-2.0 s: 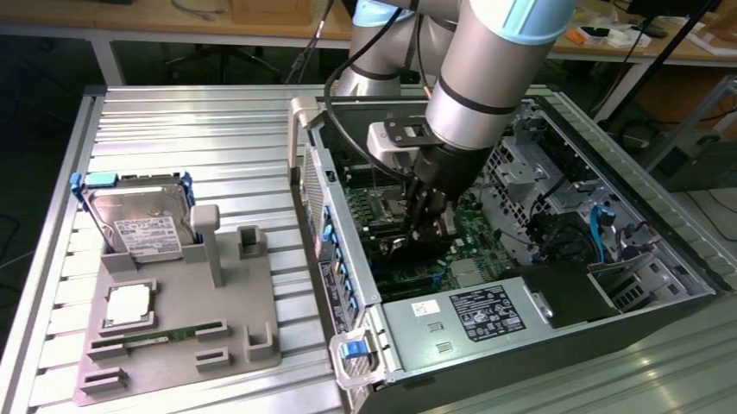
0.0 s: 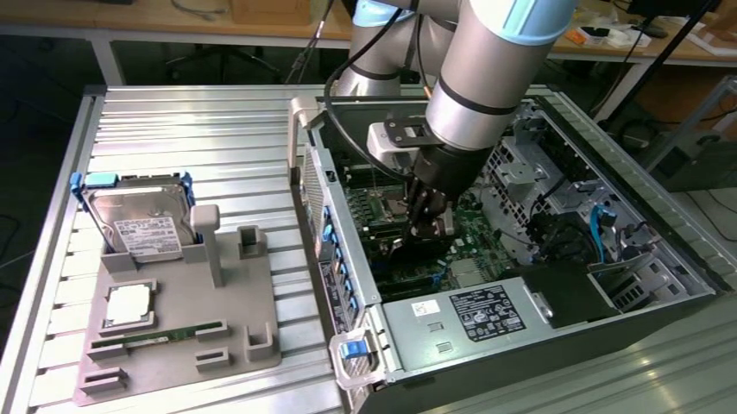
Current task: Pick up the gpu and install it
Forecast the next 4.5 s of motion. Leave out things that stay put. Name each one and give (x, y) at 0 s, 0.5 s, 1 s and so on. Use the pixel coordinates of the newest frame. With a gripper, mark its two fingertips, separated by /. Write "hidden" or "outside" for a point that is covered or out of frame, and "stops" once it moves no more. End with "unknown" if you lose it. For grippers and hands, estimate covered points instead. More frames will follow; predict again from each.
robot gripper: (425, 239)/(424, 233) (425, 240)/(423, 234) (424, 240)/(423, 235) (422, 235)/(420, 229) (415, 230)/(414, 224) (403, 227)/(402, 221) (390, 224)/(389, 219) (378, 225)/(377, 219) (371, 226)/(370, 220) (367, 227)/(366, 221)

